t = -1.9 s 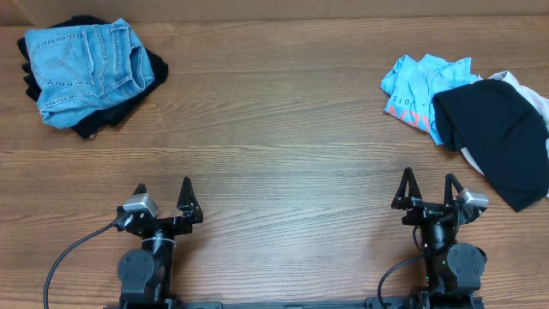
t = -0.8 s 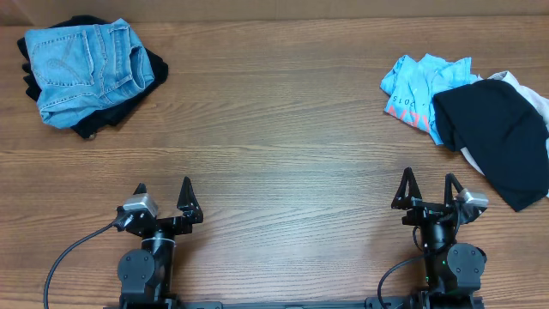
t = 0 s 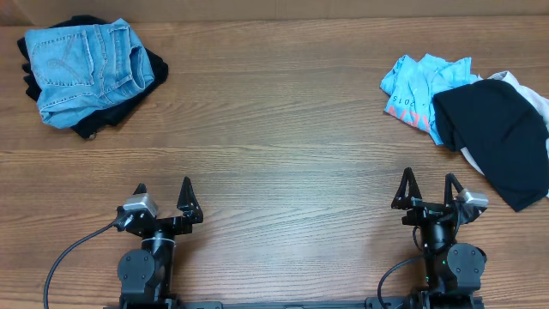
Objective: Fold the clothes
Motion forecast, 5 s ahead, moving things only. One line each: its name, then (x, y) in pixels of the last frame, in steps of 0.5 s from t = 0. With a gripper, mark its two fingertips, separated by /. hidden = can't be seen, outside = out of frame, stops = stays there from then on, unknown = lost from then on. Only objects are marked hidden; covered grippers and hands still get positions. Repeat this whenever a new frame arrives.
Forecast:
robot's right gripper: (405, 170)/(446, 175) (391, 173)/(425, 174) (381, 181)/(413, 164) (429, 94)/(475, 113) (496, 93)/(534, 123) (471, 115)/(503, 143) (467, 130)/(488, 167) (483, 138)/(494, 177) (485, 134)/(497, 172) (538, 99)/outside outside

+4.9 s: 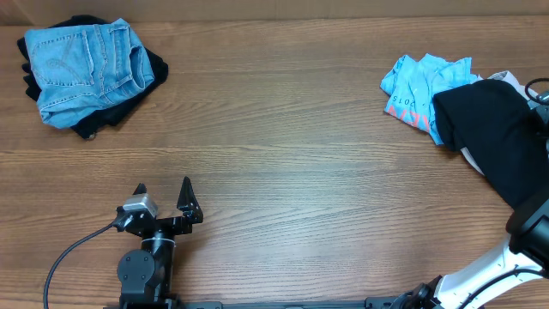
beige shorts: (516, 123) (516, 123) (520, 138) (505, 125) (484, 103) (321, 120) (261, 127) (256, 127) stops
black garment: (499, 136) (499, 136) (503, 130) (490, 132) (473, 136) stops
robot's right gripper: (547, 106)/outside outside outside outside outside (332, 30)/(332, 30) (280, 41)/(311, 51) (366, 84)/(405, 110) (341, 128)/(374, 151) (330, 141)/(350, 173) (316, 149)/(348, 153)

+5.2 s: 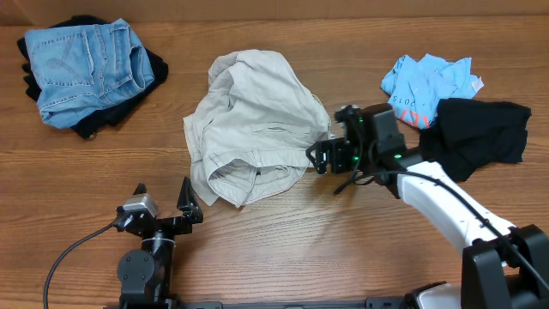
beige shorts: (256, 127) (256, 127) (257, 118) (270, 120) (292, 106) (304, 105) (311, 101) (330, 91) (350, 81) (354, 79) (368, 84)
robot's left gripper: (145, 185)/(186, 178) (145, 185)/(186, 178) (145, 185)/(186, 178) (145, 183)/(187, 177) (203, 185)/(236, 204) (198, 180)/(233, 207) (176, 154)/(222, 176) (200, 146)/(248, 167) (275, 130)/(314, 154) (280, 133)/(317, 157) (296, 144)/(296, 145)
robot's right gripper: (308, 154)/(339, 148) (316, 144)/(322, 143) (321, 102)/(321, 102) (321, 63)/(321, 63) (329, 22)/(329, 22) (322, 15)/(322, 15) (328, 10)/(328, 10) outside outside outside outside

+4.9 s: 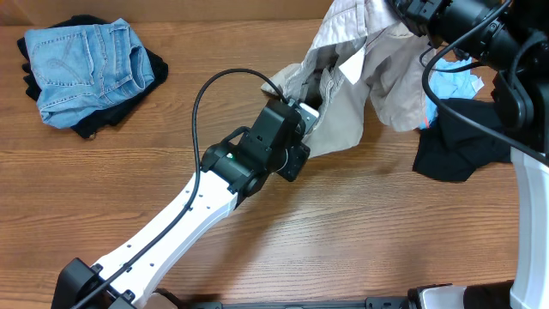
beige shorts: (355, 79) (419, 103) (386, 115) (318, 148) (281, 169) (269, 169) (248, 168) (241, 164) (243, 159) (244, 154) (248, 150)
robot's left gripper: (295, 145)/(296, 146) (364, 166)/(364, 167) (404, 182)/(405, 182) (261, 142)/(263, 142) (234, 146)/(243, 145) (201, 139)/(206, 138) (150, 132)/(155, 129) stops
robot's right gripper: outside outside outside (297, 10)/(322, 24) (402, 69)/(447, 99) (366, 124)/(401, 157) (317, 172)/(347, 202) (274, 183)/(303, 210) (289, 172)/(316, 199) (328, 171)/(328, 172) (359, 118)/(398, 136)

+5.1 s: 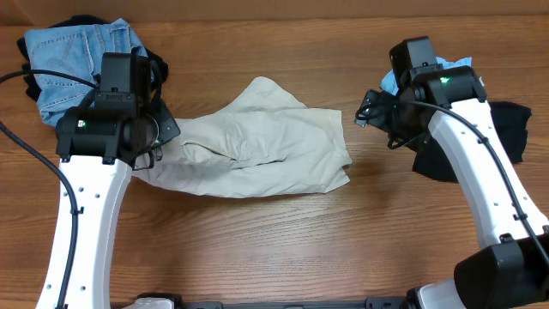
beige shorts: (249, 149) (242, 153) (233, 165) stops
robot's left gripper: (151, 132)/(157, 129) (150, 133)/(158, 129) (135, 147)/(173, 129) (144, 181)/(190, 159) (121, 194)/(160, 163) (135, 189)/(174, 166) (128, 183)/(169, 162) (157, 175)/(165, 171) stops
robot's right gripper: (360, 123)/(399, 140) (340, 150)/(374, 166) (329, 154)/(363, 166) (325, 133)/(357, 143) (325, 137)/(358, 145) (325, 137)/(358, 146) (325, 137)/(358, 145) (328, 136)/(362, 142) (320, 140)/(349, 144) (316, 144)/(338, 147) (317, 145)/(332, 148)

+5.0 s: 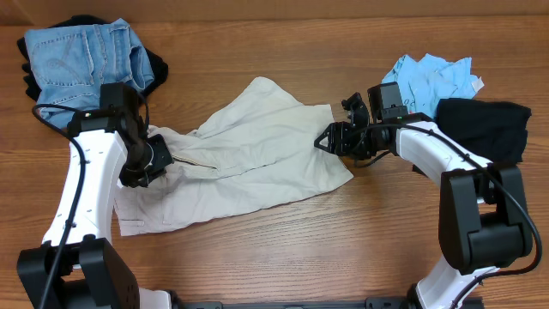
beige shorts: (233, 165) (233, 165) (233, 150) (240, 125) (251, 91) (353, 64) (333, 101) (296, 90) (281, 127) (293, 124) (300, 150)
robot's left gripper: (161, 174)/(162, 173) (163, 173)/(163, 173) (163, 150)/(163, 150) (119, 134)/(119, 134) (109, 69)/(109, 69) outside (235, 44)/(235, 44) outside (218, 81)/(219, 81) (226, 99)/(226, 99) (213, 123)/(213, 123)
robot's right gripper: (317, 145)/(332, 148) (327, 143)/(327, 143) (370, 101)/(370, 101) (447, 84)/(447, 84) (476, 36)/(476, 36) outside (517, 23)/(517, 23) outside (410, 96)/(410, 96) (447, 103)/(447, 103) (479, 109)/(479, 110)

